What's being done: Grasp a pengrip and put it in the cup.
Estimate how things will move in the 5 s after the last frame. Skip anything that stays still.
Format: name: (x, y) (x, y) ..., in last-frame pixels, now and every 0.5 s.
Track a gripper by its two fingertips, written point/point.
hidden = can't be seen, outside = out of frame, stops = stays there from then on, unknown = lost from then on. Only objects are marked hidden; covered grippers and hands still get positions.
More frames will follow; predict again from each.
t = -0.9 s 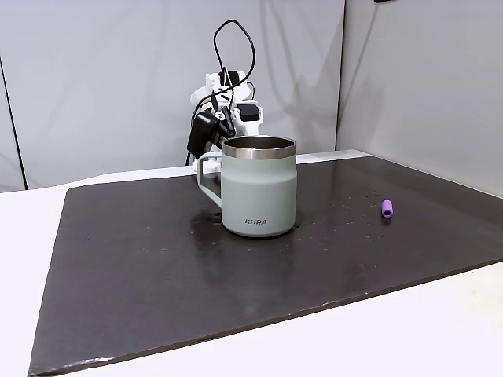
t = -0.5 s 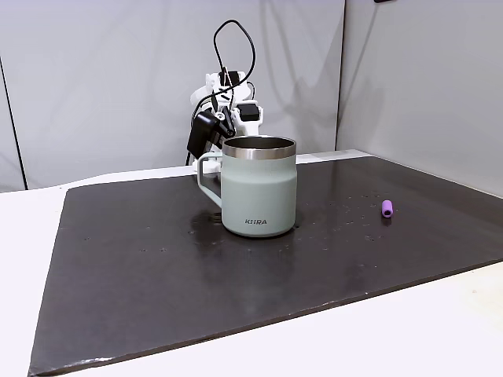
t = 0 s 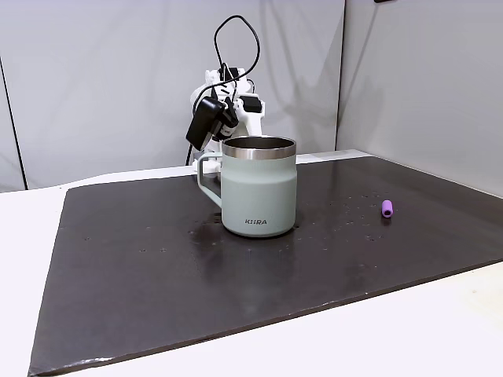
purple pen grip: (387, 209) (387, 209) (387, 209) (387, 209) (387, 209) (387, 209) (387, 209) (387, 209) (387, 209) (380, 207) (373, 203)
white robot gripper: (255, 156)/(259, 153) (279, 124)/(283, 120) (313, 108)/(317, 104) (337, 119)/(342, 115) (351, 141)/(356, 137) (365, 163)/(369, 159) (376, 178)/(381, 174) (376, 193)/(393, 190) (371, 209)/(397, 207) (370, 211)/(387, 208) (367, 208)/(377, 204)

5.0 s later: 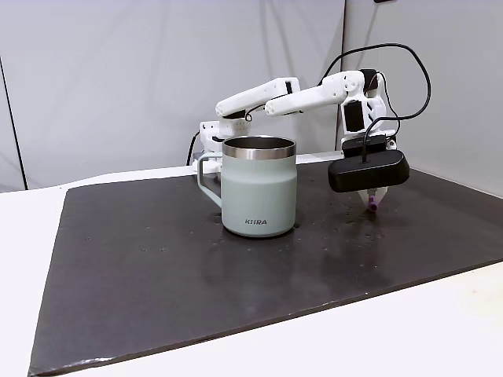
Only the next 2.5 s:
purple pen grip: (373, 203) (361, 142) (296, 93) hidden hidden hidden
white robot gripper: (367, 208)/(377, 204) (355, 145)/(366, 141) (291, 96)/(302, 91) (276, 99)/(296, 90) (262, 102)/(291, 90) (248, 105)/(285, 89)

